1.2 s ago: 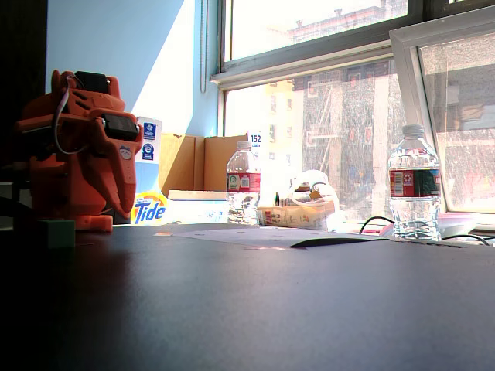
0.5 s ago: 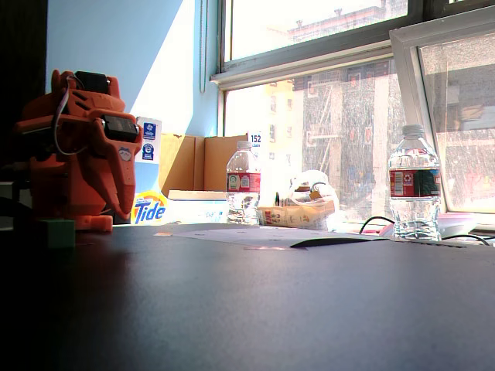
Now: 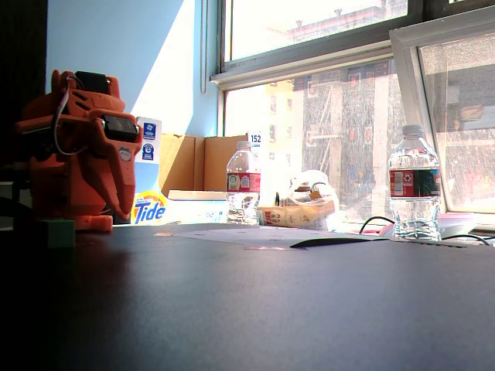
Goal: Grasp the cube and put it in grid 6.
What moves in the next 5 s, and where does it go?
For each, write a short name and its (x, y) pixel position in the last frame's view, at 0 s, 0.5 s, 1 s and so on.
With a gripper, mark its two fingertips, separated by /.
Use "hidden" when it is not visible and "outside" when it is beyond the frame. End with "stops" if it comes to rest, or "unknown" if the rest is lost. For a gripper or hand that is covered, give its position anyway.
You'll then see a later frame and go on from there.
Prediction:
small green cube: (56, 233) (56, 233) (56, 233) (56, 233) (56, 233) (56, 233) (56, 233) (54, 233) (72, 204) (141, 160) (220, 165)
orange robot gripper: (126, 219)/(127, 213) (125, 219)/(126, 214) (118, 221)/(121, 215) (98, 217)/(105, 208) (73, 210)/(85, 200) (56, 219)/(81, 219) (45, 224)/(70, 228) (38, 225)/(57, 231) (56, 197)/(70, 203) (125, 155)/(144, 158) (204, 162)/(230, 164)

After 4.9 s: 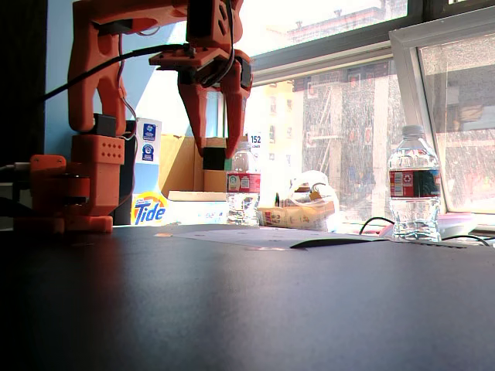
small green cube: (217, 159) (228, 189) (220, 210) (227, 218) (227, 222) (227, 226) stops
orange robot gripper: (202, 155)/(228, 158) (214, 186)/(239, 189) (205, 207)/(231, 210) (213, 215)/(239, 219) (187, 161)/(204, 161) (161, 108)/(169, 104) (126, 98)/(129, 92) (98, 166)/(101, 159) (108, 220)/(110, 215) (122, 225)/(123, 219) (124, 222)/(126, 217)

